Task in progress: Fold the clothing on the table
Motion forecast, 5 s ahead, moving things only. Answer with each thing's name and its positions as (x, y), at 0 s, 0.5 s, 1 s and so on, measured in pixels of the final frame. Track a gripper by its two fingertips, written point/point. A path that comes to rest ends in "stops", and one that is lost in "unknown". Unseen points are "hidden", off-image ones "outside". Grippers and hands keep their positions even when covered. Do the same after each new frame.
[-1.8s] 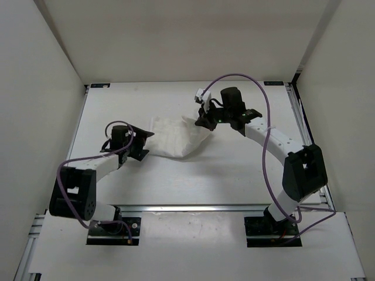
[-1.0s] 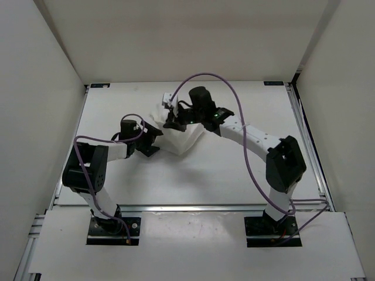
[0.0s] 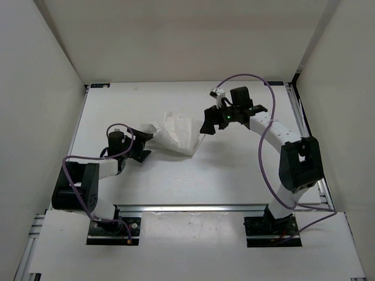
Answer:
white pleated skirt: (176, 134) (175, 135) (174, 135) (173, 136) (172, 135) (171, 135) (188, 116) (229, 140) (227, 143) (218, 144) (212, 144)
robot's left gripper: (150, 151)/(154, 136) (148, 150)/(151, 135) (148, 153)/(152, 138) (149, 147)/(153, 132) (147, 147)/(150, 133) (143, 147)/(146, 132) (140, 153)/(142, 138) (154, 147)/(157, 133) (170, 140)/(173, 126) (170, 141)/(174, 127) (163, 146)/(165, 131)
robot's right gripper: (200, 131)/(211, 123) (173, 137)/(179, 121) (168, 140)/(173, 124) (167, 155)/(169, 137) (163, 155)/(164, 136) (159, 148)/(160, 142) (193, 102)/(193, 102) (248, 135)/(248, 135) (255, 142)/(255, 142) (226, 131)/(226, 131) (204, 156)/(209, 140)

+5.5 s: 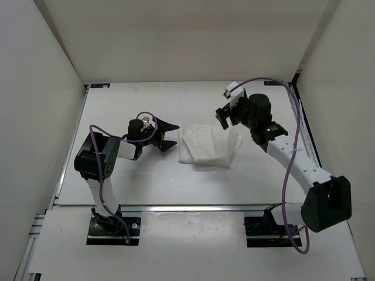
white pleated skirt: (209, 145) (209, 145) (209, 145) (210, 144) (210, 141) (209, 136) (203, 130) (186, 126) (176, 131) (161, 125) (159, 125)
robot's left gripper: (176, 142)/(179, 127) (184, 150)/(190, 136) (193, 161)/(201, 147) (197, 157)/(204, 142) (200, 152)/(206, 138) (202, 133)/(202, 133) (201, 118)/(201, 118) (176, 118)/(176, 118) (157, 136)/(157, 136) (142, 134)/(147, 121) (153, 103)/(158, 91)
robot's right gripper: (216, 116)/(232, 103) (226, 127)/(242, 120) (229, 133)/(244, 127) (231, 136)/(247, 131) (235, 138)/(250, 133) (238, 141)/(254, 137) (241, 144)/(256, 140) (241, 145)/(257, 140) (238, 146)/(253, 140) (237, 146)/(253, 139) (239, 144)/(250, 139)

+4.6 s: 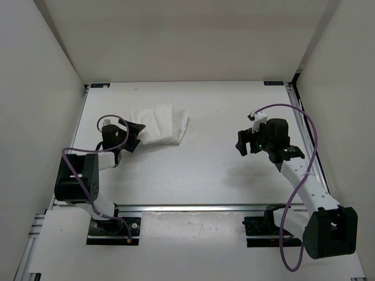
white pleated skirt: (159, 125) (159, 125) (157, 127) (154, 128) (153, 126) stops
robot's left gripper: (139, 139)/(144, 125) (175, 114)/(178, 102) (175, 132)/(181, 122) (166, 126)/(171, 116) (154, 139)/(160, 129) (143, 113)/(148, 102) (145, 114)/(150, 103) (147, 105)/(150, 98) (128, 99)/(144, 93) (120, 155)/(139, 147) (112, 154)/(132, 146)
robot's right gripper: (237, 145)/(252, 139) (240, 143)/(248, 140) (243, 143)/(250, 140) (243, 141)/(249, 139) (244, 141)/(248, 140) (244, 138)/(244, 138) (243, 137)/(243, 137) (241, 136)/(241, 136) (239, 134)/(257, 130) (236, 141)/(254, 136) (237, 143)/(254, 139)

